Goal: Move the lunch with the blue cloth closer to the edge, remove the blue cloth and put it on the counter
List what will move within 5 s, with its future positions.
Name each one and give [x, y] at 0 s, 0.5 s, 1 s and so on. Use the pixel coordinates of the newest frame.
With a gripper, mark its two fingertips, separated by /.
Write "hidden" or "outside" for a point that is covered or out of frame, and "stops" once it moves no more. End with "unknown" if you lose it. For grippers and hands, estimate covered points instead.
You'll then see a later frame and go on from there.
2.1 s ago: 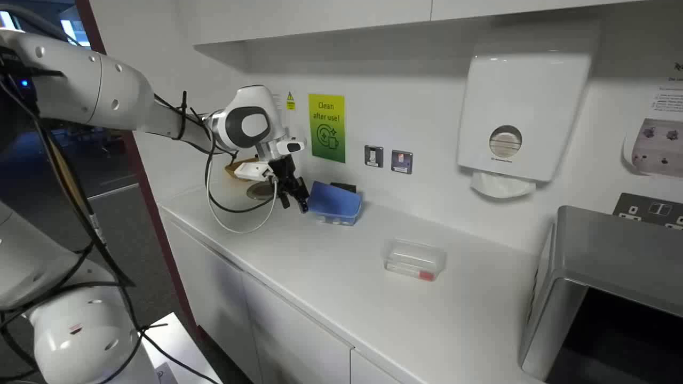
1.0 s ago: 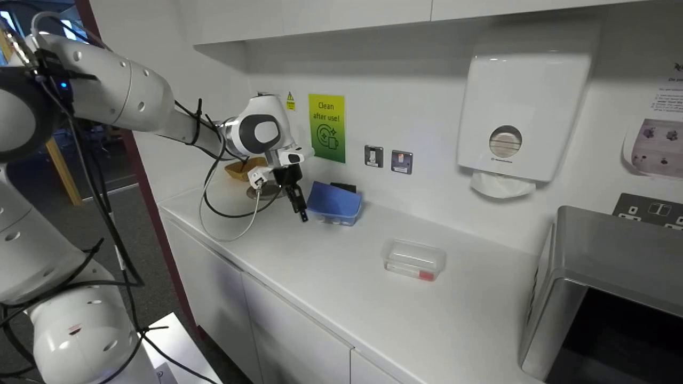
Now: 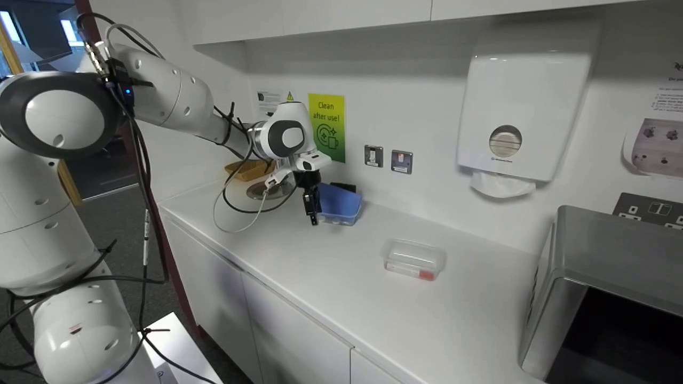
gripper: [317, 225]/[319, 213] [315, 230]/[323, 217] [330, 227]/[342, 213] [327, 217]/[337, 204] [324, 212]/[334, 199] [322, 217]/[332, 205] [319, 221]/[329, 210] [321, 228]/[331, 218] [325, 228]/[329, 224] [326, 225]/[327, 224] [323, 224]/[323, 224]

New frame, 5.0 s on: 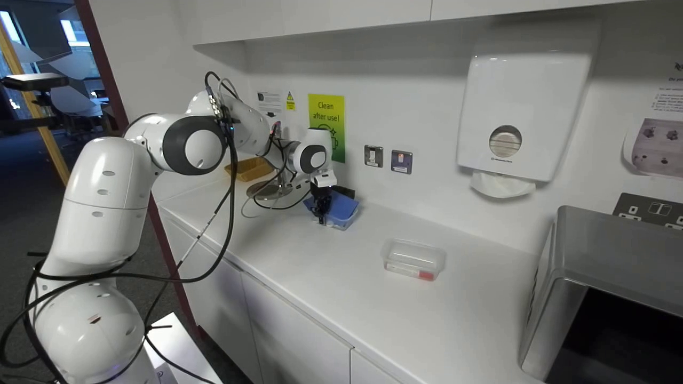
clear plastic lunch box: [334, 214] [322, 217] [308, 220] [298, 229] [295, 241] [297, 248] [307, 246] stops
blue cloth: [332, 205] [320, 206] [306, 209] [295, 218] [291, 230] [293, 236] [304, 234] stops
black cloth: [340, 196] [328, 198] [315, 201] [305, 208] [303, 217] [305, 222] [314, 220] stops
gripper: [323, 224]/[323, 224] [311, 227]/[311, 226] [295, 228]/[295, 228] [284, 237]/[285, 237] [281, 254]/[281, 253] [273, 270]/[284, 263] [282, 266]/[299, 253] [292, 242]/[311, 227] [284, 229]/[301, 213] [279, 229]/[295, 215] [278, 230]/[295, 216]

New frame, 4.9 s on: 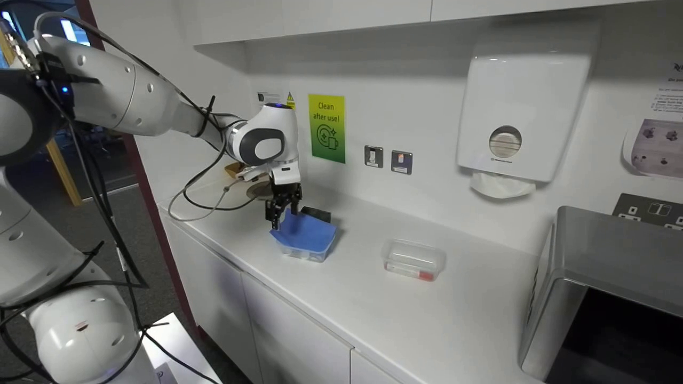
gripper: [279, 230]/[295, 215] [283, 230]/[302, 216] [289, 220]/[304, 205] [289, 217]/[299, 202] [289, 217]/[299, 202] [289, 220]/[297, 206] [293, 218]/[299, 206] [295, 216]/[301, 204] [295, 212]/[300, 201] [294, 212]/[298, 201] [291, 211]/[294, 201]

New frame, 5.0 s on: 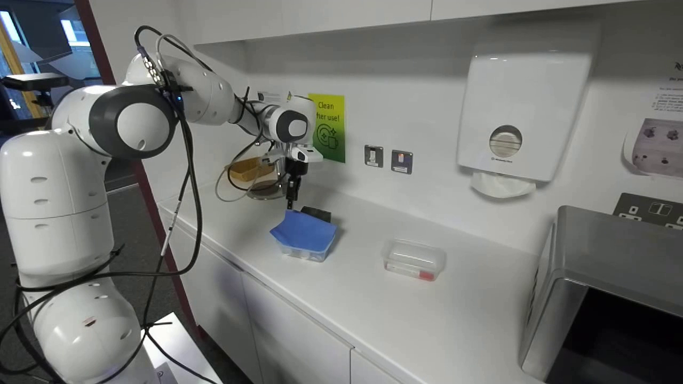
blue cloth: [305, 233] [305, 233] [305, 233] [305, 233] [306, 235] [306, 236] [308, 236] [312, 233] [316, 222] [317, 216] [312, 209]
black cloth: [315, 219] [315, 219] [315, 219] [316, 219] [317, 220] [318, 221] [320, 222] [325, 220] [331, 221] [334, 226] [335, 228]
gripper: [291, 211]/[294, 201] [288, 216]/[291, 208] [288, 218]/[291, 210] [288, 222]/[292, 214] [290, 224]/[294, 216] [291, 224]/[293, 221] [293, 223]/[293, 223] [298, 217]/[299, 216] [299, 206]/[300, 206] [297, 202]/[297, 202] [295, 197]/[295, 197]

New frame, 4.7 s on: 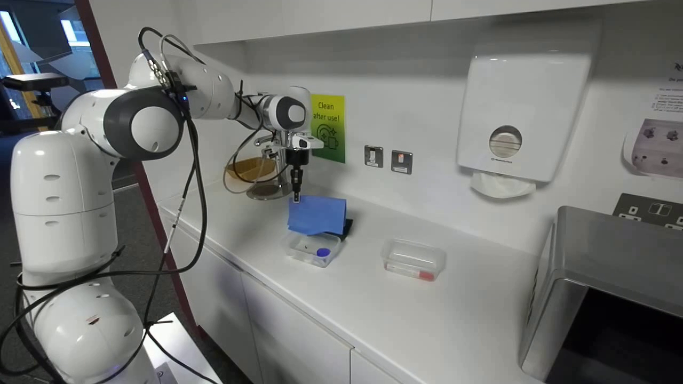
blue cloth: [317, 215] [309, 206] [302, 196] [297, 206] stops
gripper: [297, 203]/[297, 203] [292, 191]/[292, 191] [281, 184]/[281, 184] [279, 195]/[278, 195] [286, 193]/[286, 194] [289, 194]/[289, 195] [291, 196]/[286, 198] [294, 193]/[279, 197] [299, 186]/[282, 184] [299, 188]/[289, 184] [294, 192]/[289, 185]

